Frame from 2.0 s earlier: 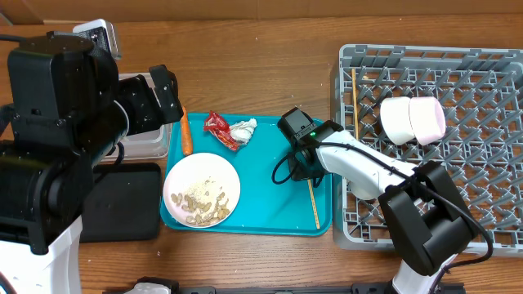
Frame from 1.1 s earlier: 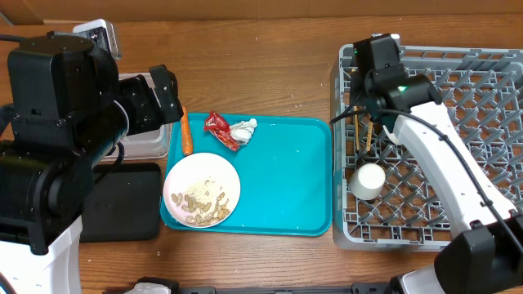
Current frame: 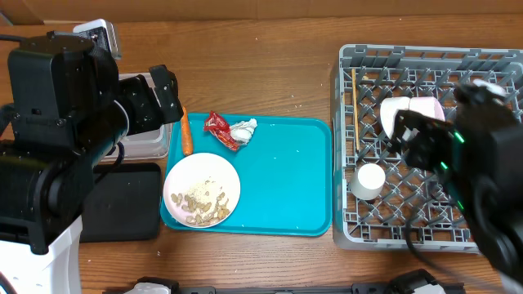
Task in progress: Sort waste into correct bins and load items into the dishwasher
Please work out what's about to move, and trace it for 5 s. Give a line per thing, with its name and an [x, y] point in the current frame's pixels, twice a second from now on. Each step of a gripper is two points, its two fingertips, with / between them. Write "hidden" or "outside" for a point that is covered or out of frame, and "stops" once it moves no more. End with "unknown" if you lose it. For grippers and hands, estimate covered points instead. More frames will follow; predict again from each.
crumpled white napkin: [243, 131] [243, 131] [242, 132] [242, 134] [241, 135] [243, 134] [239, 138] [227, 123] [212, 100] hidden hidden
red wrapper: [221, 131] [221, 131] [221, 132] [222, 134] [222, 135] [222, 134] [222, 136] [226, 131] [231, 122] [233, 125] [234, 127]
robot's left gripper: [116, 94]/[174, 79] [132, 95]/[184, 73] [179, 96]/[217, 87] [231, 123]/[254, 123] [242, 128]/[242, 128] [225, 106]/[252, 106] [228, 132]/[250, 132] [236, 124]/[236, 124] [212, 93]/[212, 93] [143, 91]/[144, 91] [163, 95]/[189, 88]
robot's right gripper: [400, 117]/[453, 132] [411, 126]/[464, 143] stops

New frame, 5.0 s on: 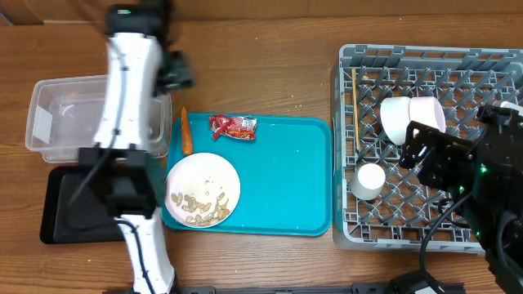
red wrapper: [234, 127] [234, 128] [235, 128] [230, 147] [202, 105] [148, 115] [150, 118] [150, 118] [150, 118] [150, 118] hidden
orange carrot: [186, 132] hidden hidden hidden [186, 132] [186, 132] [186, 132] [186, 132] [190, 131] [195, 123] [187, 111]
robot's left gripper: [152, 98]/[174, 90] [207, 116]/[244, 118] [212, 127]/[225, 126] [215, 137]/[215, 137] [174, 96]/[174, 96] [126, 113]/[152, 99] [177, 108]/[210, 102] [181, 131]/[203, 126] [181, 140]/[197, 137] [193, 138]/[197, 137] [188, 113]/[194, 111]

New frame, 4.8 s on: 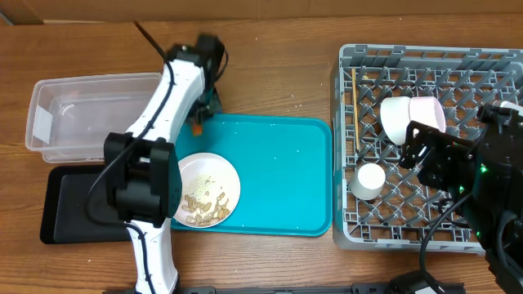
orange carrot: [195, 113] [176, 109] [129, 153] [115, 185] [101, 217] [96, 224] [96, 224] [94, 224] [94, 225] [94, 225] hidden
pale pink plate: [202, 190] [202, 190] [202, 190] [202, 190] [202, 190] [202, 190] [207, 190] [202, 167] [202, 161] [197, 162] [170, 159]
rice and peanut scraps: [202, 203] [202, 203] [202, 203] [202, 203] [202, 203] [202, 203] [213, 200] [204, 175] [202, 169] [195, 173] [170, 176]
robot's left gripper: [192, 119]/[197, 118] [165, 118]/[173, 115] [117, 162]/[126, 156] [109, 212]/[121, 191] [135, 180]/[146, 167] [225, 151]/[245, 150] [230, 167]/[239, 168] [233, 166]/[233, 166] [235, 169]/[235, 169] [237, 155]/[237, 155] [195, 164]/[196, 164]

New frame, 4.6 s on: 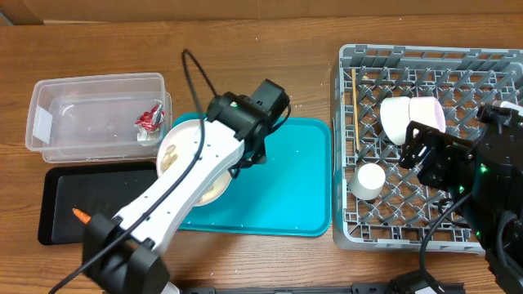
pale pink plate: [196, 163] [164, 159] [131, 155] [105, 155] [100, 165] [93, 157] [92, 160] [85, 161] [83, 158] [85, 157] [96, 162]
rice and peanut scraps: [193, 174] [165, 176] [136, 178] [115, 185] [118, 204] [116, 204] stops
robot's left gripper: [232, 159]/[232, 159] [181, 162]/[182, 162] [145, 153]/[145, 153] [134, 132]/[134, 131] [126, 144]/[126, 144] [118, 143]/[118, 142] [123, 149]/[123, 148] [118, 151]/[119, 151] [120, 150]/[121, 150] [122, 144]/[122, 144] [134, 148]/[134, 148]

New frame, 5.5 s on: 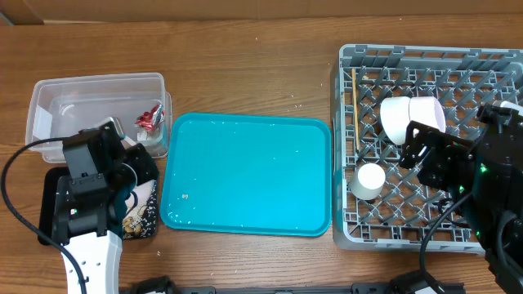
pale pink plate: [115, 172] [121, 173] [136, 157] [203, 104] [308, 92] [338, 108] [349, 128] [359, 132] stops
robot's left gripper: [145, 154]/[146, 154] [151, 154]/[152, 154] [168, 144]/[168, 144] [214, 100]/[215, 100] [318, 98]/[318, 98] [357, 114]/[357, 114] [340, 110]/[358, 113] [313, 109]/[338, 107] [190, 96]/[238, 91] [112, 119]/[172, 108] [121, 114]/[179, 105]
robot's right gripper: [410, 127]/[464, 144] [410, 127]/[464, 144] [410, 127]/[464, 144] [410, 127]/[464, 144] [410, 127]/[464, 144] [410, 127]/[464, 144] [410, 127]/[464, 144] [410, 127]/[464, 144] [410, 127]/[464, 144] [410, 126]/[463, 144] [425, 152]/[479, 171]

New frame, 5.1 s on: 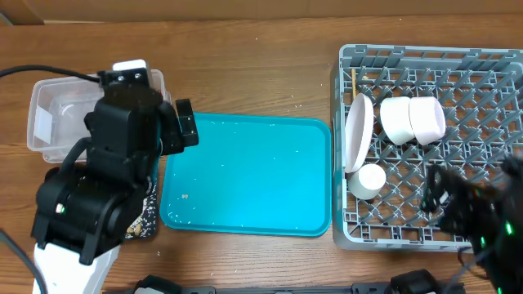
robot's left gripper: [124, 113]/[181, 104] [141, 107]/[195, 101] [161, 108]/[209, 106] [173, 115]/[217, 116] [178, 121]/[219, 124] [191, 114]/[235, 118] [145, 97]/[201, 98] [115, 153]/[165, 145] [130, 177]/[175, 170] [139, 175]/[180, 169] [140, 175]/[181, 169]
robot's right gripper: [433, 169]/[487, 189] [450, 148]/[493, 169] [386, 162]/[425, 166] [381, 162]/[419, 164] stops

